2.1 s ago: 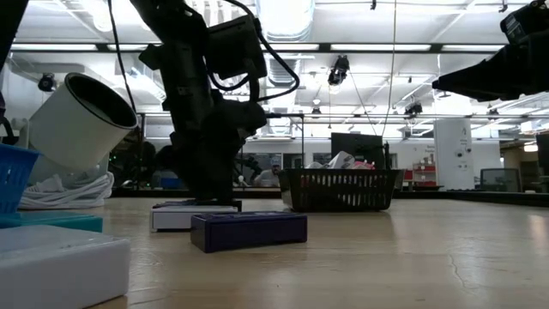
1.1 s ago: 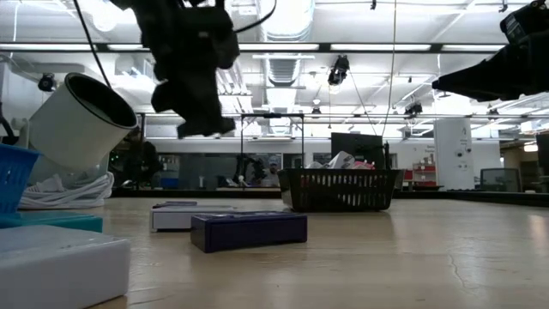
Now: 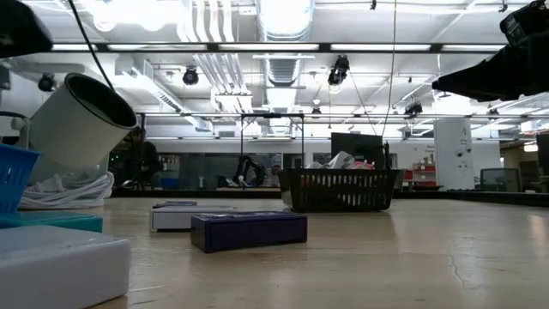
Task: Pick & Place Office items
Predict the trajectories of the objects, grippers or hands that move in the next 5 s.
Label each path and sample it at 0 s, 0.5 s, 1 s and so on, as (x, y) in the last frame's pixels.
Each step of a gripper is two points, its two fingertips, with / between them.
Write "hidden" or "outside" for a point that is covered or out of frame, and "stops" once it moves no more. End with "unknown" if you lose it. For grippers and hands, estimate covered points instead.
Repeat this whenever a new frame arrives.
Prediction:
robot's left gripper: outside outside outside outside outside (95, 89)/(88, 52) (180, 100)/(204, 68) (172, 151)/(207, 128) (161, 180)/(201, 163) (156, 206)/(200, 191) (165, 207)/(207, 193)

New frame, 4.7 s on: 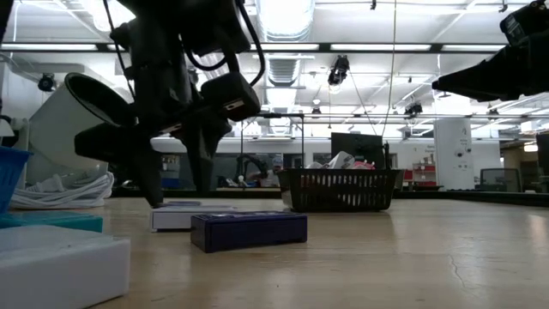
purple box: (178, 212) (175, 212) (173, 213) (170, 213) (170, 213) (176, 198) (152, 129) (39, 56) (7, 45) hidden hidden
robot's left gripper: (160, 207)/(204, 194) (158, 208)/(200, 195) (156, 221)/(199, 209) (158, 220)/(197, 210) (163, 220)/(191, 212) (184, 203)/(210, 194) (161, 141)/(183, 128) (37, 65)/(44, 40) outside outside outside

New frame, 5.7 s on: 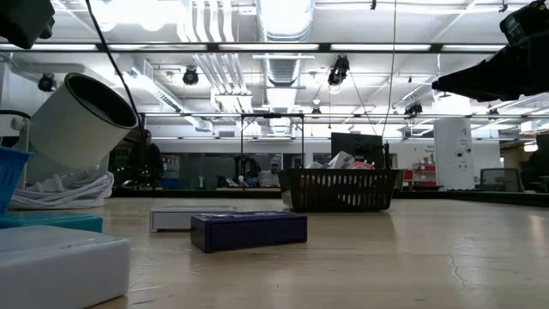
robot's left gripper: outside outside (100, 34)/(29, 1) (118, 132)/(42, 126) (100, 181)/(6, 179) (92, 187)/outside (94, 186)/outside (93, 186)/outside (100, 181)/outside (76, 233)/outside (81, 229)/outside

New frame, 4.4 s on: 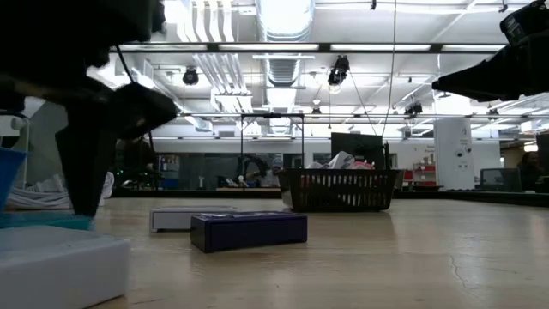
teal box: (39, 229) (39, 229) (40, 230) (40, 230) (38, 217) (33, 151) (15, 100) hidden hidden hidden hidden
robot's left gripper: (83, 223)/outside (78, 230)/outside (77, 239)/outside (65, 241)/outside (68, 240)/outside (72, 161)/outside (24, 105)/outside outside outside outside outside

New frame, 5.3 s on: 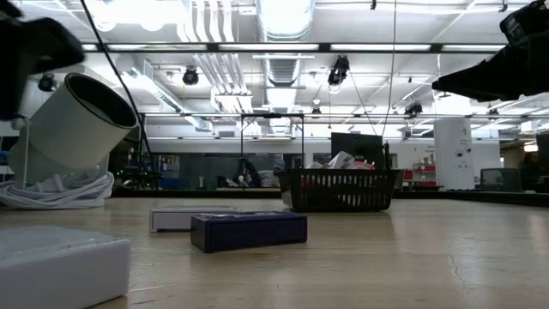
robot's left gripper: (6, 121)/outside (182, 90)/(168, 67) (190, 165)/(179, 161) (194, 197)/(186, 198) (195, 203)/(187, 205) (202, 188)/(194, 187) (202, 188)/(194, 186) (192, 197)/(181, 194) (189, 223)/(178, 230) stops

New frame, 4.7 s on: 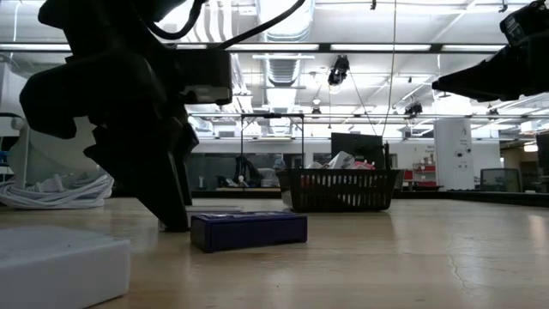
small white box: (201, 219) (201, 219) (190, 136) hidden hidden hidden hidden hidden hidden hidden hidden
robot's left gripper: (189, 226)/(182, 232) (189, 227)/(181, 232) (181, 150)/(175, 142) (61, 94)/(38, 73) outside outside outside outside outside outside (94, 73)/(77, 35)

